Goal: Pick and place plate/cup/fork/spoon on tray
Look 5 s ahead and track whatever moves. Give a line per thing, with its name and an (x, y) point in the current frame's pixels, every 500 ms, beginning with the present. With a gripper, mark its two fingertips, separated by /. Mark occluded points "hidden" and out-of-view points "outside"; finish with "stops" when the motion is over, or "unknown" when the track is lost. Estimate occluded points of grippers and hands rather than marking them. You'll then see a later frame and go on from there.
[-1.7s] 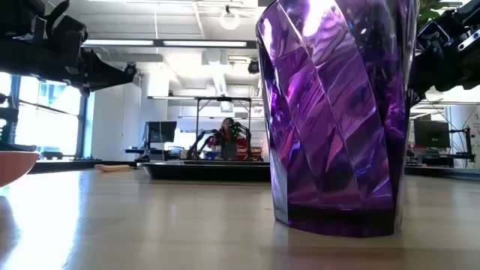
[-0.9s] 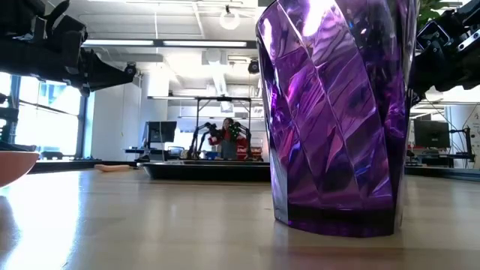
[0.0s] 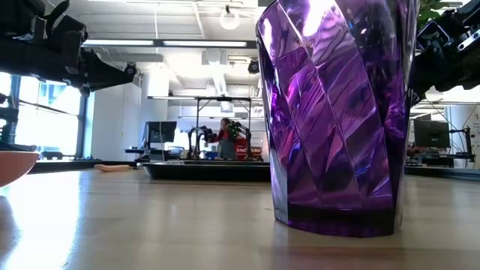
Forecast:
robot's left gripper: (133, 80)/(133, 80) (133, 80)/(133, 80) (133, 80)/(133, 80) (133, 75)/(134, 74) (134, 65)/(134, 65) (135, 67)/(135, 66) (145, 74)/(144, 71) (103, 107)/(99, 102) (24, 127)/(5, 115) outside outside
robot's right gripper: (385, 90)/(385, 90) (385, 90)/(385, 90) (385, 90)/(385, 90) (388, 93)/(388, 93) (381, 90)/(381, 90) (371, 63)/(371, 63) (365, 86)/(365, 86) (365, 102)/(365, 102) (373, 95)/(373, 95) (360, 90)/(359, 90) (350, 100)/(350, 100)

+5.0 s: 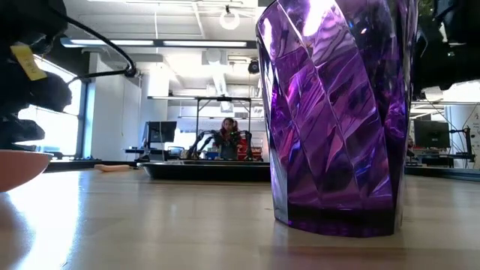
orange plate: (18, 168) (47, 156) (77, 58) (205, 56) (238, 89) (244, 128) (246, 152) (247, 159) stops
robot's left gripper: outside (52, 152)/(52, 152) (114, 96)/(114, 95) (195, 62)/(195, 62) (207, 102)/(207, 102) (219, 130)/(220, 129) (218, 150)/(220, 149) (214, 136)/(219, 134) (177, 118)/(182, 118) (142, 140)/(148, 141) (132, 162)/(137, 163)
robot's right gripper: (350, 100)/(350, 100) (352, 138)/(352, 138) (357, 122)/(357, 122) (347, 111)/(347, 111) (348, 98)/(347, 102) (345, 100)/(344, 105) (344, 97)/(344, 102) (346, 124)/(348, 128) (356, 103)/(356, 109) (358, 102)/(358, 109) (359, 107)/(359, 113)

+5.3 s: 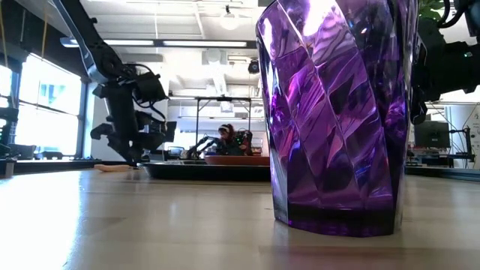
fork with wooden handle: (118, 168) (118, 168) (103, 167) (103, 161) (103, 155) (112, 145) (154, 123) (196, 100) (215, 90) (216, 89) hidden
robot's left gripper: (131, 162)/(137, 163) (133, 162)/(139, 163) (115, 162)/(122, 164) (99, 164)/(106, 166) (103, 170)/(106, 172) (134, 134)/(137, 135) (209, 72)/(211, 72) (228, 72)/(231, 74) (242, 68)/(245, 71) (245, 67)/(250, 71) (249, 75)/(254, 81)
robot's right gripper: (359, 107)/(359, 113) (359, 107)/(359, 113) (359, 107)/(359, 113) (359, 107)/(359, 113) (359, 108)/(360, 114) (356, 96)/(356, 103) (333, 63)/(330, 72) (279, 35)/(288, 47) (273, 59)/(281, 67) (280, 65)/(280, 65) (319, 83)/(319, 83)

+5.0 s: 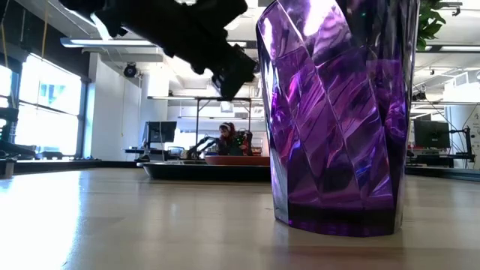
robot's left gripper: (249, 75)/(254, 81) (250, 86)/(253, 89) (235, 24)/(236, 24) (221, 19)/(221, 19) (220, 20)/(221, 19) (199, 21)/(200, 20) (193, 20)/(193, 20) (194, 24)/(194, 24) (176, 44)/(177, 44) (181, 32)/(181, 31) (180, 33)/(180, 33)
robot's right gripper: (319, 83)/(319, 83) (326, 111)/(326, 111) (316, 133)/(316, 133) (320, 160)/(320, 160) (303, 163)/(303, 163) (307, 173)/(307, 173) (306, 176)/(311, 176) (329, 165)/(332, 162) (335, 174)/(336, 172) (328, 170)/(328, 170) (342, 183)/(342, 183)

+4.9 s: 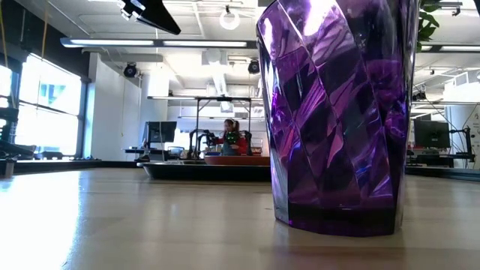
robot's left gripper: (180, 33)/(180, 33) (180, 33)/(180, 33) (180, 33)/(180, 33) (180, 40)/(181, 40) (187, 41)/(188, 40) (188, 39)/(189, 39) (187, 43)/(191, 43) (186, 46)/(190, 46) stops
robot's right gripper: (337, 183)/(337, 183) (346, 169)/(346, 169) (341, 173)/(341, 173) (396, 157)/(396, 157) outside outside outside outside (451, 175)/(450, 176) (333, 124)/(333, 124) (320, 148)/(320, 148)

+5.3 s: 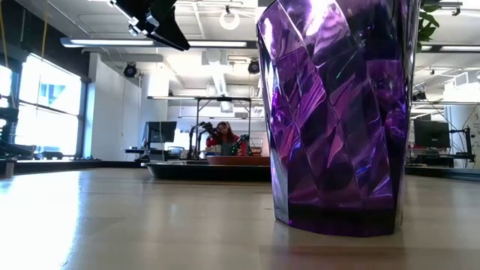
robot's left gripper: (186, 49)/(190, 49) (185, 50)/(189, 50) (183, 52)/(187, 52) (184, 52)/(188, 52) (191, 52)/(195, 52) (211, 76)/(213, 78) (207, 80)/(210, 82) (197, 75)/(200, 77) (233, 74)/(233, 71) (277, 45)/(277, 38) (320, 54)/(322, 45)
robot's right gripper: (324, 160)/(324, 160) (322, 161)/(325, 161) (319, 161)/(323, 160) (311, 134)/(315, 133) (323, 70)/(328, 71) (330, 99)/(335, 105) (312, 72)/(315, 84) (315, 75)/(317, 86) (380, 105)/(382, 103) (401, 167)/(404, 169) (396, 180)/(400, 182)

